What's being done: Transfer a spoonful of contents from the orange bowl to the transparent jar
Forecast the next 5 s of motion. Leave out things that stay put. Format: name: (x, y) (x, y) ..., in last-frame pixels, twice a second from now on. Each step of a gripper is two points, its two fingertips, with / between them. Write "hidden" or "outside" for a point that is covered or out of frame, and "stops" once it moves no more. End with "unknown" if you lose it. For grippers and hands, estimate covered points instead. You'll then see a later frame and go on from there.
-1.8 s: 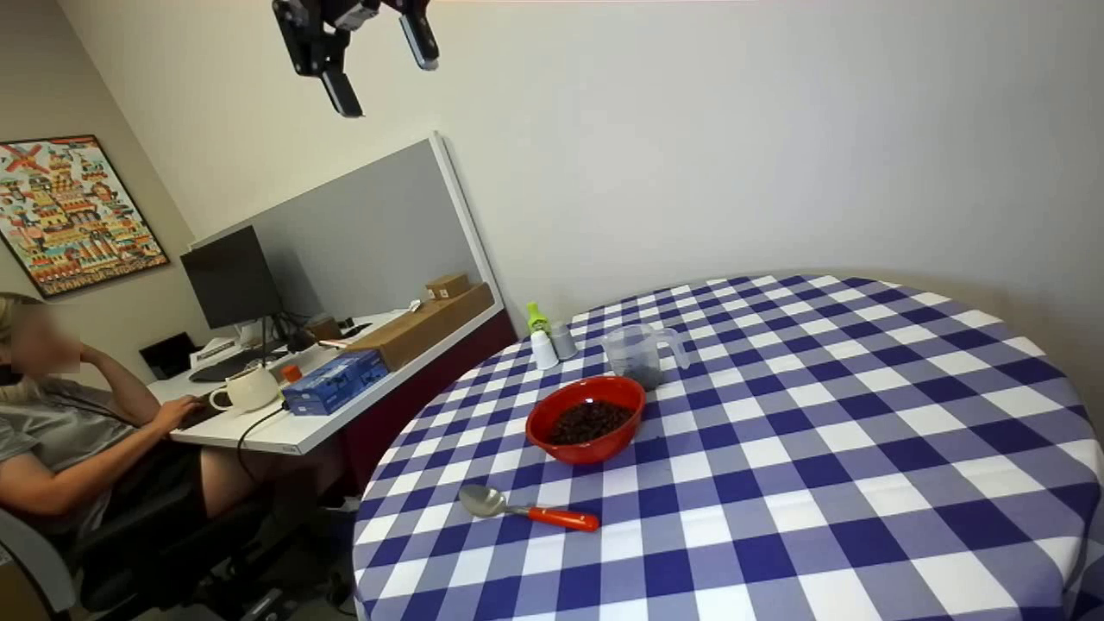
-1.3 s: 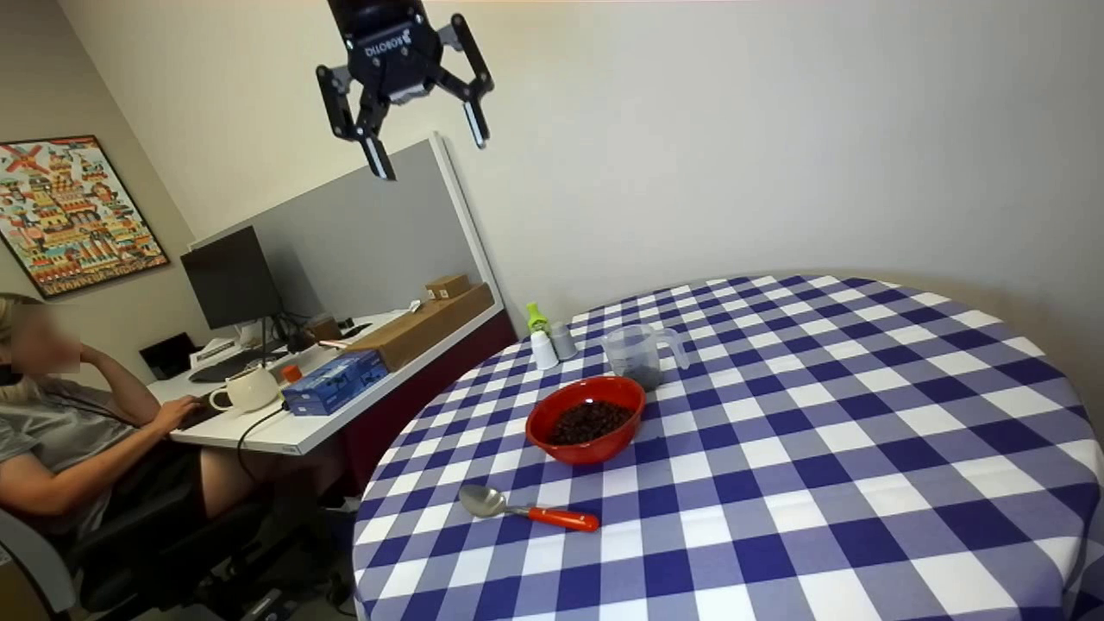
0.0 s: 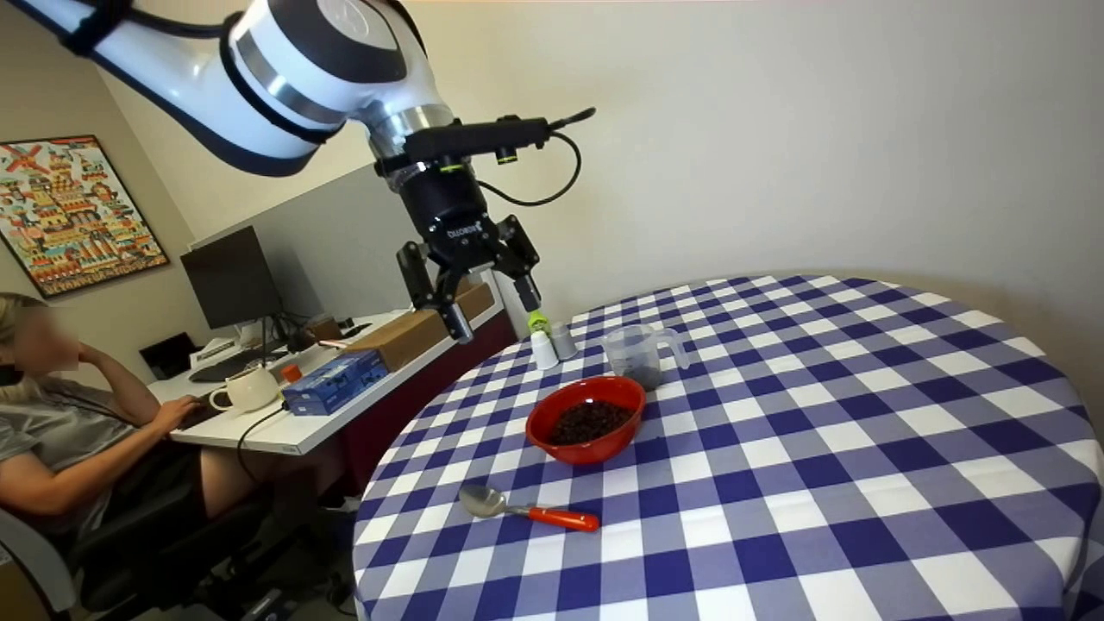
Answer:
gripper: (535, 309)/(473, 340) (578, 342)/(516, 377) (588, 403)/(528, 445) (592, 441)/(538, 487) (593, 466)/(541, 514) (592, 476)/(540, 525) (590, 485)/(540, 534) (589, 493)/(564, 519) (590, 491)/(564, 518) (597, 471)/(549, 519) (605, 469)/(554, 518)

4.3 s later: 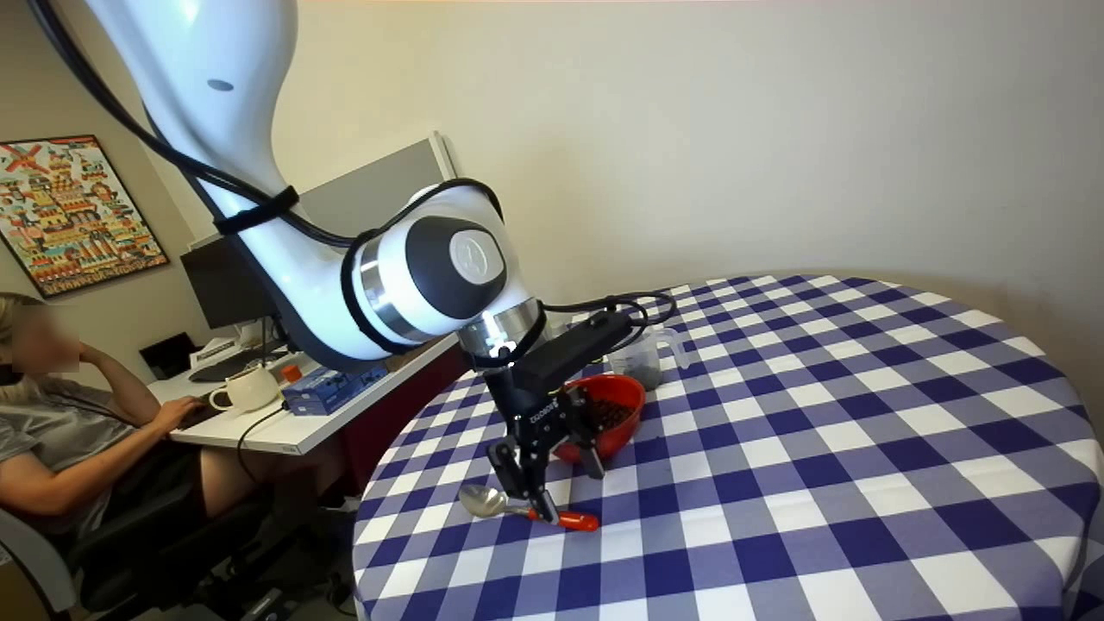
spoon with orange handle: (526, 511) (526, 511) (526, 511) (526, 511) (526, 511) (525, 511) (525, 491) (526, 441) (527, 391) (556, 350) (602, 354)
gripper: (595, 479)/(555, 519) (601, 469)/(552, 518) (609, 474)/(555, 525) (603, 494)/(545, 546) (592, 498)/(538, 551) (578, 519)/(547, 552) (573, 519)/(562, 530) (577, 484)/(568, 495) (568, 405)/(560, 414) (598, 330)/(593, 339) (644, 333)/(643, 343)

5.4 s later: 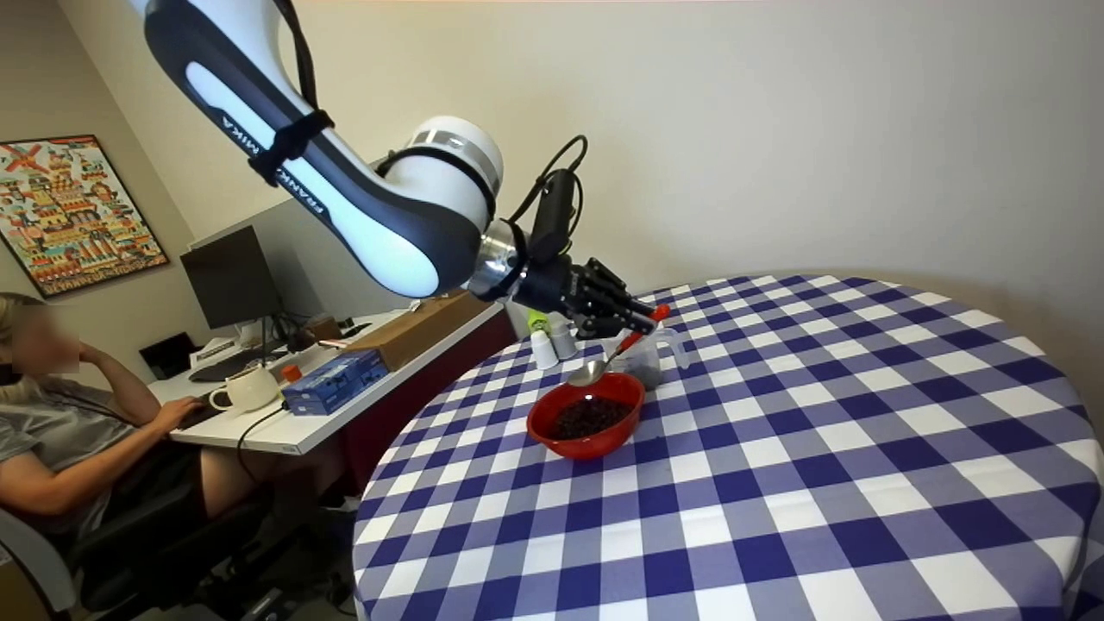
spoon with orange handle: (618, 350) (621, 345) (629, 352) (627, 374) (619, 393) (620, 401) (612, 411) (604, 415) (598, 420) (601, 427) (594, 431)
gripper: (650, 318)/(651, 328) (645, 305)/(648, 315) (657, 309)/(661, 319) (653, 332)/(656, 341) (642, 358)/(645, 368) (647, 372)/(649, 383) (652, 388)/(651, 400) (639, 398)/(636, 411) (634, 405)/(628, 417) (641, 416)/(632, 428) (629, 425)/(618, 436)

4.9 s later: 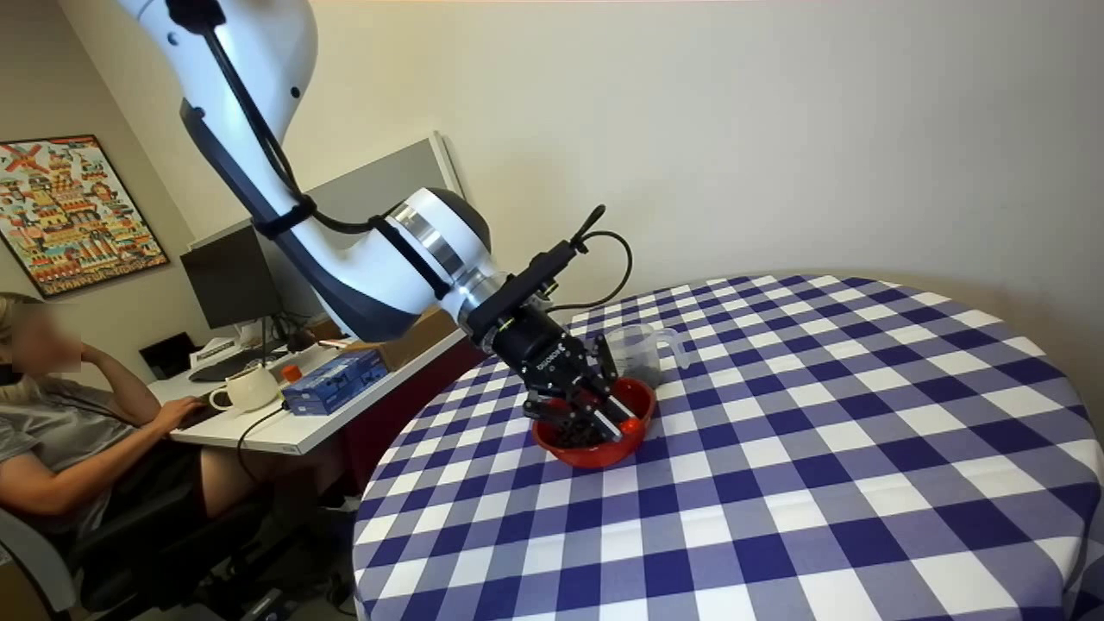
spoon with orange handle: (597, 430) (576, 438) (571, 440) (578, 436) (579, 433) (581, 425) (584, 420) (578, 419) (574, 412) (574, 404) (580, 389)
orange bowl: (593, 424) (576, 431) stops
gripper: (632, 423)/(622, 434) (602, 441)/(589, 450) (599, 444)/(585, 452) (616, 437)/(602, 445) (610, 437)/(595, 443) (610, 426)/(595, 432) (614, 421)/(599, 428) (607, 422)/(591, 429) (600, 416)/(583, 423) (600, 411)/(584, 418) (605, 389)/(590, 396)

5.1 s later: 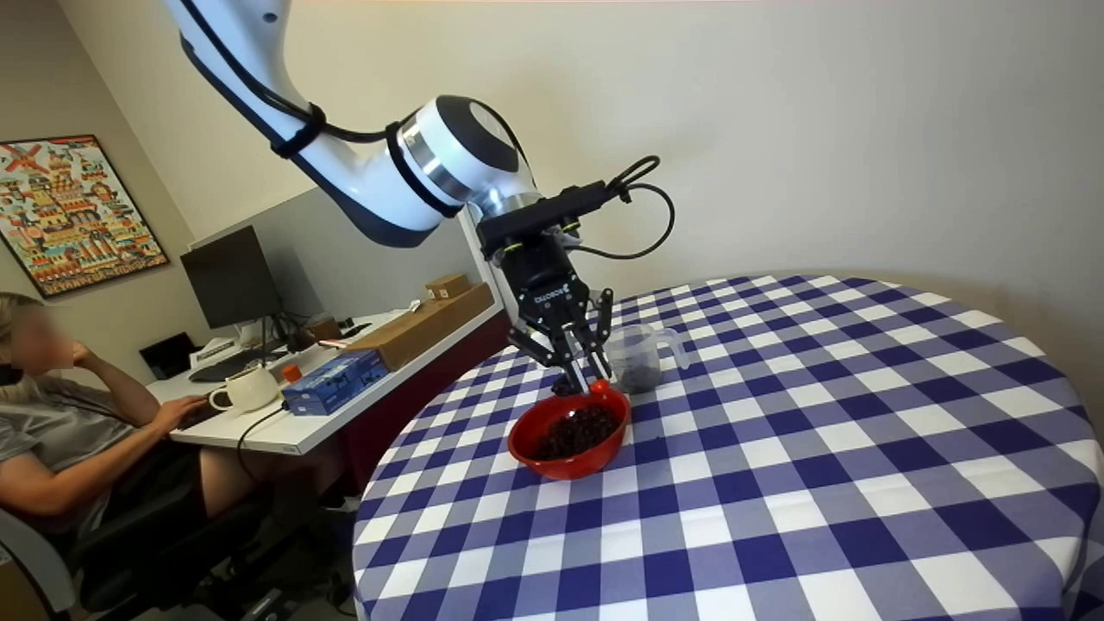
spoon with orange handle: (581, 386) (599, 366) (607, 347) (613, 336) (616, 326) (603, 326) (603, 320) (619, 314) (624, 312) (630, 308) (637, 304)
gripper: (607, 386)/(592, 393) (625, 366)/(612, 372) (631, 344)/(618, 350) (641, 330)/(628, 336) (638, 322)/(626, 328) (623, 321)/(612, 327) (625, 316)/(613, 322) (643, 308)/(632, 314) (643, 311)/(632, 318) (652, 298)/(642, 306) (660, 292)/(651, 301)

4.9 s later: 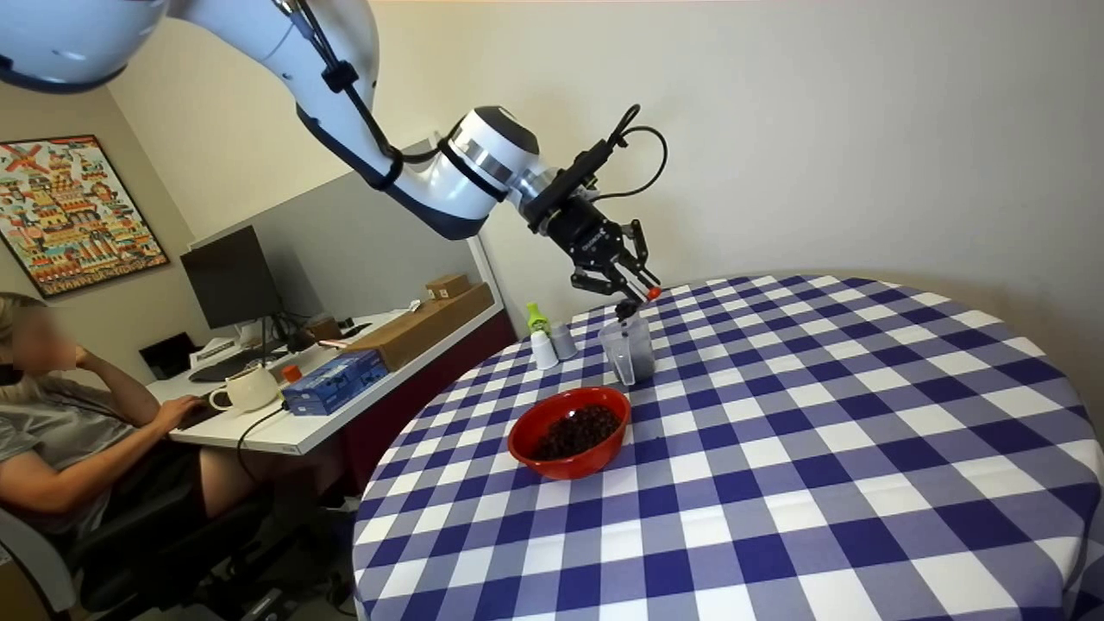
spoon with orange handle: (637, 304) (638, 305) (642, 294) (647, 282) (647, 282) (637, 300) (616, 338) (592, 363) (524, 355) (487, 398) (481, 455)
gripper: (659, 292)/(650, 301) (659, 291)/(651, 301) (659, 281)/(652, 292) (666, 263)/(660, 274) (670, 264)/(665, 276) (662, 271)/(657, 284) (637, 329)/(627, 339) (626, 356)/(613, 364) (557, 346)/(543, 352) (525, 384)/(509, 392) (526, 465)/(512, 477)

